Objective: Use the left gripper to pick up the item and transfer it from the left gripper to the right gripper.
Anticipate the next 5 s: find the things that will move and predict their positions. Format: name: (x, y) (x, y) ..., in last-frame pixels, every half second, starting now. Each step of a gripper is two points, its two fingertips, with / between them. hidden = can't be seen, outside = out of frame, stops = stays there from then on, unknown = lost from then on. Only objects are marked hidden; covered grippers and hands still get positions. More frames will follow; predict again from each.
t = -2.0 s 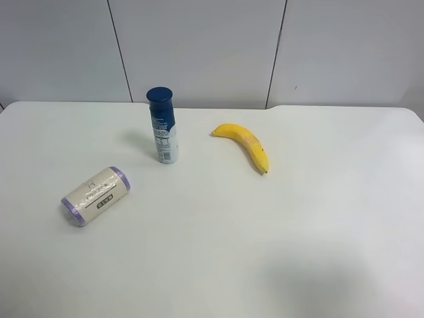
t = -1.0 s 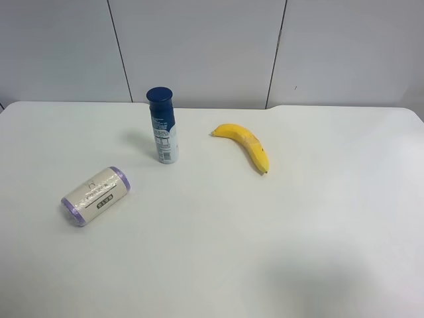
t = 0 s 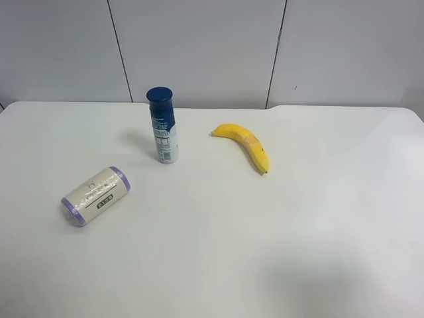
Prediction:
cream roll with purple ends: (96, 196) (96, 196) (96, 196) (96, 196) (96, 196) (96, 196) (96, 196) (90, 177) (93, 160) (115, 170) (139, 182)
left gripper: outside outside (89, 201)/(65, 181) (96, 206)/(71, 185) (102, 209)/(77, 187) (103, 213)/(78, 189) (99, 210)/(80, 191) (90, 189)/(75, 172) (90, 172)/(77, 154) (108, 187)/(96, 163) (127, 201)/(117, 173)

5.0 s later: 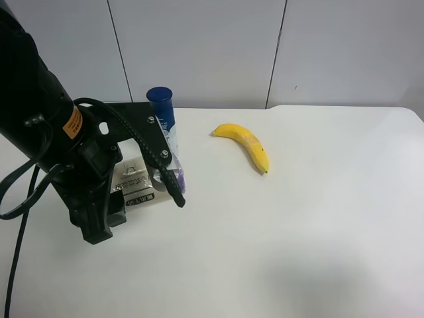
cream roll with purple ends: (138, 182) (147, 174) (156, 170) (165, 169) (168, 166) (171, 164) (179, 158) (188, 152) (196, 149) (202, 151) (207, 153)
left gripper: (127, 201)/(116, 174) (135, 195)/(125, 166) (145, 192)/(133, 161) (153, 193)/(142, 159) (158, 192)/(146, 156) (161, 190)/(149, 154) (169, 187)/(156, 148) (177, 183)/(164, 142) (184, 181)/(170, 138) (189, 185)/(174, 140) (194, 188)/(178, 142)
right gripper: outside outside outside outside (409, 174)/(410, 184) (319, 149)/(321, 160) (279, 133)/(287, 155) (248, 119)/(263, 154) (225, 111)/(245, 154) (219, 115)/(241, 158) (214, 119)/(238, 161)

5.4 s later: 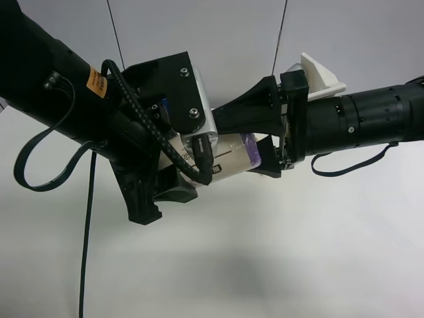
cream roll with purple ends: (211, 155) (209, 157) (207, 159) (205, 161) (206, 165) (207, 170) (209, 173) (209, 173) (210, 173) (210, 172) (215, 173)
left gripper: (197, 191)/(180, 143) (191, 194)/(172, 139) (185, 197)/(165, 135) (179, 201)/(157, 131) (113, 189)/(94, 104) outside outside outside outside outside outside
right gripper: (210, 122)/(235, 164) (209, 127)/(232, 162) (209, 132)/(230, 161) (208, 138)/(227, 159) (209, 142)/(227, 162) (209, 147)/(227, 166) (210, 152)/(228, 168) (211, 152)/(228, 168) (211, 152)/(228, 168) (211, 151)/(229, 168) (214, 152)/(233, 168)

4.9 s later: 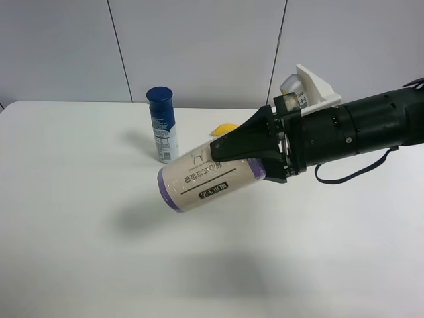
cream roll with purple ends: (210, 172) (230, 174) (259, 172) (315, 158) (334, 148) (342, 140) (331, 150) (317, 163) (303, 176) (302, 179) (300, 181)
right gripper: (211, 151)/(229, 168) (224, 155)/(246, 168) (247, 157)/(273, 165) (298, 153)/(328, 153) (315, 145)/(345, 143) (323, 139)/(353, 135) (314, 148)/(344, 144) (301, 161)/(330, 156) (289, 174)/(317, 167) (288, 172)/(320, 162) (286, 170)/(323, 156)

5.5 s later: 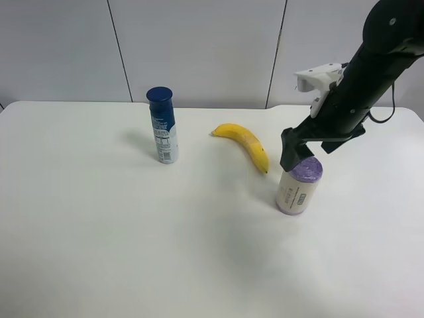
right gripper: (285, 168)/(327, 151) (320, 136)/(337, 133) (362, 149)/(368, 155) (395, 189)/(401, 199) (414, 223)/(417, 234) outside outside outside outside outside outside

